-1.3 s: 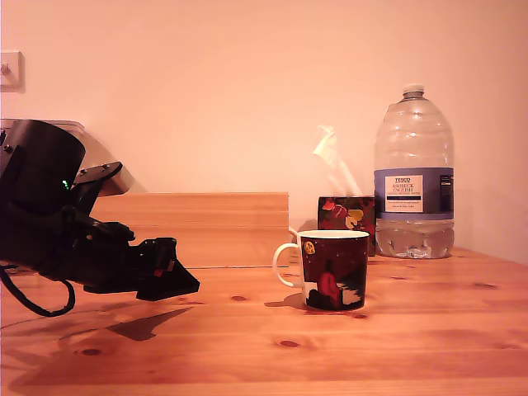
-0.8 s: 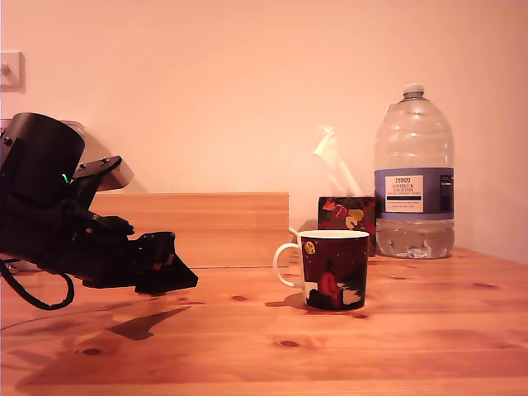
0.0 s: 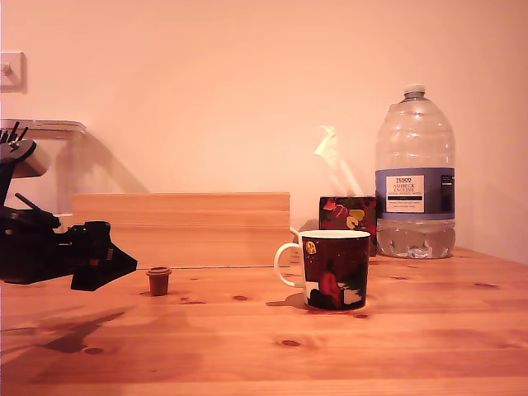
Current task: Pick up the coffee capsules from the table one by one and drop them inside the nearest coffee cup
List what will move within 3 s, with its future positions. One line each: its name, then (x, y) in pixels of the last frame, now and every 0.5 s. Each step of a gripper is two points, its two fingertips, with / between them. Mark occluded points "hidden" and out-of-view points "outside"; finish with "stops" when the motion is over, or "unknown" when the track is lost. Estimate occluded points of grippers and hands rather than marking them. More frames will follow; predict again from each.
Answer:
small brown coffee capsule: (158, 281) (158, 281) hidden hidden hidden (181, 244) (199, 192)
black robot gripper: (92, 288)/(136, 266) (120, 286)/(156, 265) (140, 295)/(173, 278) (144, 299)/(176, 286) (157, 295)/(177, 286) (187, 252)/(189, 246) (206, 199)/(208, 192)

